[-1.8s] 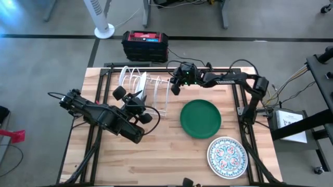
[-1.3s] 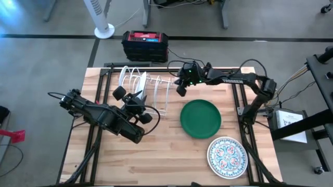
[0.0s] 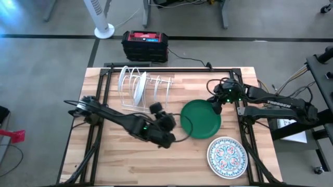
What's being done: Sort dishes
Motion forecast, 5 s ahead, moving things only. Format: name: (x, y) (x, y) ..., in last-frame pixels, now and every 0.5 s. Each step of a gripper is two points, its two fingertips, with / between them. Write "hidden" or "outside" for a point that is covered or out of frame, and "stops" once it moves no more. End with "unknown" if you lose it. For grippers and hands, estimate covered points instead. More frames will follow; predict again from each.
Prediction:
robot's left gripper: (172, 113)/(174, 118) (188, 116)/(190, 120) (185, 108)/(188, 110) (182, 108)/(186, 110) (182, 107)/(185, 109) (182, 109)/(185, 111) (183, 109)/(186, 111) (184, 108)/(187, 110) (188, 107)/(191, 109) (189, 111)/(192, 117) (184, 108)/(190, 114)

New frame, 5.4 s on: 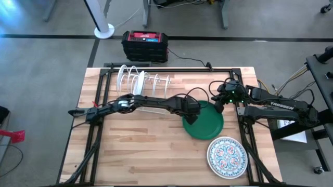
green plate: (203, 120) (203, 120) (206, 122) (201, 119) (197, 109) (188, 99) (178, 84) (168, 71) (159, 62) (149, 57) (139, 54)
robot's left gripper: (182, 108)/(187, 113) (185, 112)/(188, 116) (190, 111)/(190, 111) (188, 105)/(188, 105) (182, 96)/(182, 96) (170, 87)/(170, 87) (161, 76)/(161, 76) (148, 61)/(148, 61) (140, 55)/(140, 55) (122, 44)/(122, 44) (112, 50)/(112, 50)

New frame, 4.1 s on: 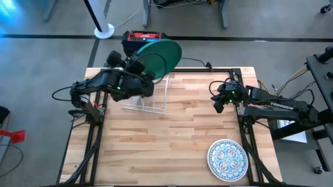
green plate: (158, 60) (147, 57) (137, 53) (129, 50) (127, 51) (129, 53) (132, 54) (136, 55) (148, 65) (163, 84) (174, 95)
white wire dish rack: (144, 90) (144, 90) (144, 90) (144, 90) (144, 90) (144, 92) (144, 96) stops
robot's left gripper: (137, 52)/(137, 52) (119, 44)/(119, 44) (112, 50)/(112, 50) (109, 48)/(109, 48) (110, 48)/(110, 48) (113, 52)/(113, 52) (114, 53)/(114, 53) (111, 46)/(111, 46) (123, 60)/(123, 60) (139, 78)/(139, 78) (156, 87)/(156, 87)
robot's right gripper: (211, 99)/(211, 99) (211, 99)/(211, 99) (211, 99)/(211, 99) (211, 99)/(211, 99) (211, 99)/(211, 99) (211, 99)/(211, 99) (211, 99)/(211, 99) (210, 98)/(210, 98) (203, 93)/(203, 93) (202, 94)/(202, 90) (198, 99)/(197, 91)

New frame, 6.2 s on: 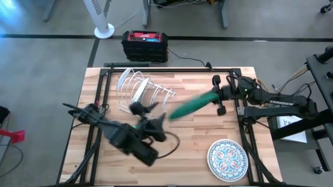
green plate: (194, 105) (195, 107) (189, 109) (186, 113) (183, 111) (174, 97) (151, 71) (137, 60) (133, 60) (129, 61) (127, 63)
robot's left gripper: (158, 101)/(165, 111) (156, 103)/(164, 113) (160, 108)/(167, 118) (164, 110)/(171, 118) (164, 111)/(165, 112) (156, 99)/(157, 100) (135, 73)/(137, 73) (114, 67)/(116, 68) (114, 71)/(116, 71) (111, 66)/(112, 66) (112, 68)/(113, 68)
robot's right gripper: (201, 99)/(201, 98) (205, 92)/(205, 90) (196, 94)/(196, 92) (193, 103)/(193, 101) (190, 98)/(189, 94) (194, 88)/(196, 78) (204, 91)/(206, 82) (199, 94)/(201, 86) (195, 96)/(197, 88) stops

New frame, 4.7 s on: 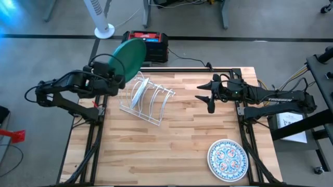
green plate: (127, 61) (127, 65) (126, 72) (120, 94) (127, 91) (132, 85) stops
robot's left gripper: (113, 69)/(114, 69) (111, 68)/(113, 68) (114, 75)/(115, 75) (117, 79)/(120, 80) (120, 80)/(123, 81) (120, 74)/(124, 76) (133, 84)/(136, 86) (143, 97)/(146, 100) (145, 100)/(145, 100) (148, 101)/(148, 101) (147, 95)/(147, 95)
robot's right gripper: (195, 96)/(197, 88) (195, 97)/(197, 89) (195, 97)/(197, 89) (195, 97)/(197, 89) (195, 97)/(197, 89) (195, 97)/(197, 89) (196, 99)/(197, 91) (196, 101)/(197, 93) stops

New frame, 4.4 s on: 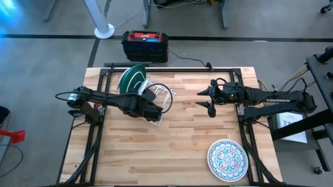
robot's left gripper: (148, 101)/(148, 101) (147, 96)/(147, 96) (144, 94)/(144, 94) (142, 90)/(142, 90) (141, 84)/(141, 84) (139, 81)/(139, 81) (141, 79)/(141, 79) (166, 93)/(166, 93) (173, 112)/(173, 112) (180, 120)/(180, 120) (182, 122)/(182, 122)
robot's right gripper: (196, 102)/(197, 95) (196, 102)/(197, 95) (196, 102)/(197, 95) (196, 102)/(197, 95) (196, 102)/(197, 95) (196, 102)/(197, 95) (199, 103)/(200, 96) (210, 120)/(210, 114) (218, 137)/(218, 133) (226, 148)/(227, 146) (226, 146)/(226, 146)

